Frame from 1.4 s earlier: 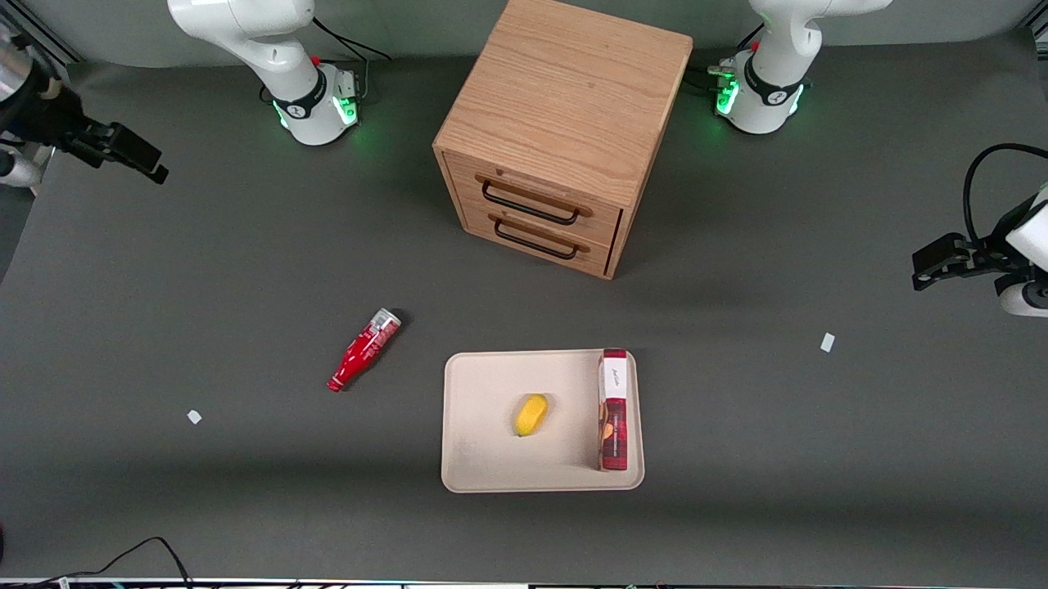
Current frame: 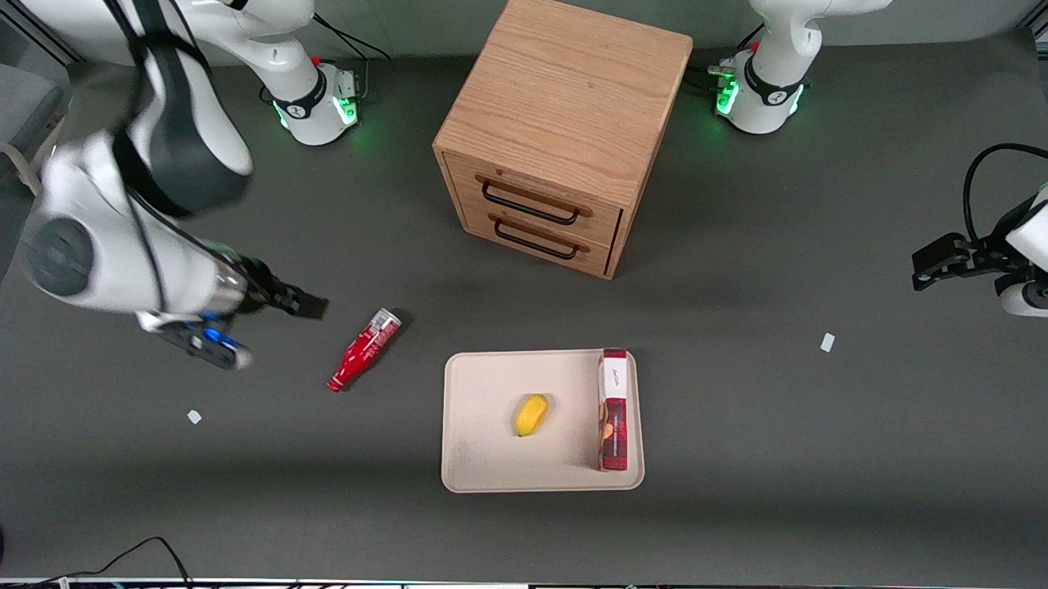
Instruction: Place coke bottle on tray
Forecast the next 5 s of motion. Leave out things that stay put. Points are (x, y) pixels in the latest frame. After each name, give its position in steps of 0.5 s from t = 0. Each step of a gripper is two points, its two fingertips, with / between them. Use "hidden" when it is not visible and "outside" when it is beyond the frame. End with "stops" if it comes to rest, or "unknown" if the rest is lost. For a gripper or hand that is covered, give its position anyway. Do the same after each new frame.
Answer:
red coke bottle: (365, 349) (365, 349) (365, 349) (362, 346) (340, 348) (411, 398) (455, 420) (480, 429) (499, 437) stops
gripper: (276, 282)/(323, 303) (337, 334)/(371, 360) (356, 339)/(384, 360) (359, 343)/(379, 355) (314, 338)/(344, 345) (412, 396)/(440, 400) (455, 418)/(477, 426) (452, 418)/(487, 432) (441, 415)/(480, 429) (323, 352)/(376, 371) (120, 216)/(185, 234)

